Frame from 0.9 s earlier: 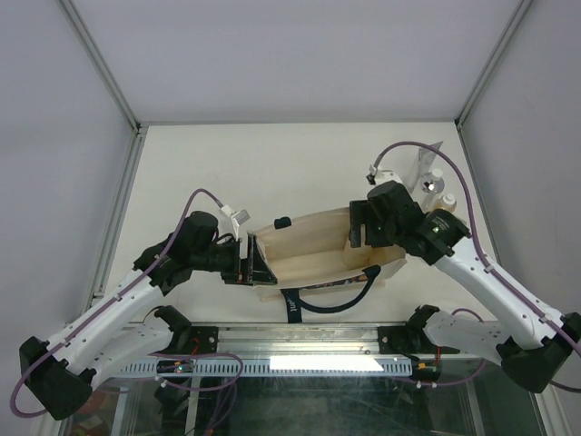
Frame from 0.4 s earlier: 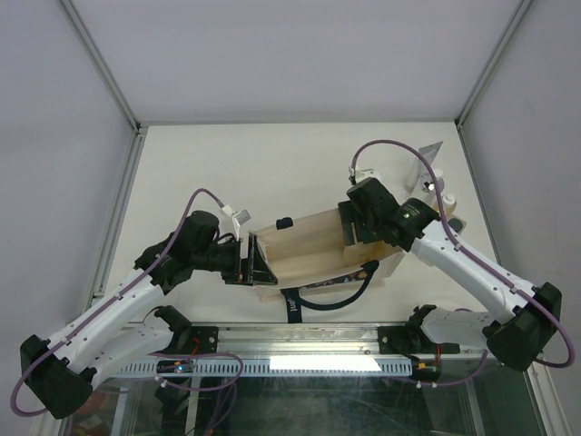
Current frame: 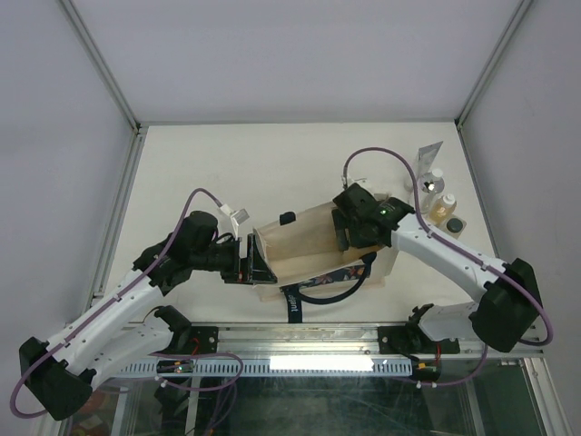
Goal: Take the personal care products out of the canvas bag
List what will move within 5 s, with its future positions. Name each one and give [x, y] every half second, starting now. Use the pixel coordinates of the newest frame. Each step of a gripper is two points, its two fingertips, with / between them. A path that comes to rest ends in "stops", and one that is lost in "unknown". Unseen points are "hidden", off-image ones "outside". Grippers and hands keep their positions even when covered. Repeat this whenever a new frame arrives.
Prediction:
cream lotion bottle: hidden hidden hidden [338, 236] [353, 228] [393, 210] [418, 199] [403, 211] [399, 214] stops
robot's left gripper: [259, 280]/[276, 279] [258, 280]/[276, 277] [257, 280]/[275, 279] [257, 281]/[274, 280] [255, 281]/[274, 280] [254, 271]/[276, 270] [245, 257]/[268, 255] [224, 241]/[249, 238] [215, 235]/[242, 232] [215, 228]/[241, 225] [188, 174]/[220, 173]
robot's right gripper: [347, 244]/[377, 238] [347, 247]/[371, 243] [341, 245]/[365, 243] [332, 225]/[354, 235] [341, 201]/[360, 216] [398, 162]/[425, 175] [418, 188]/[446, 198] [391, 202]/[415, 209] [384, 212]/[407, 217] [387, 195]/[420, 203] [420, 163]/[459, 169]

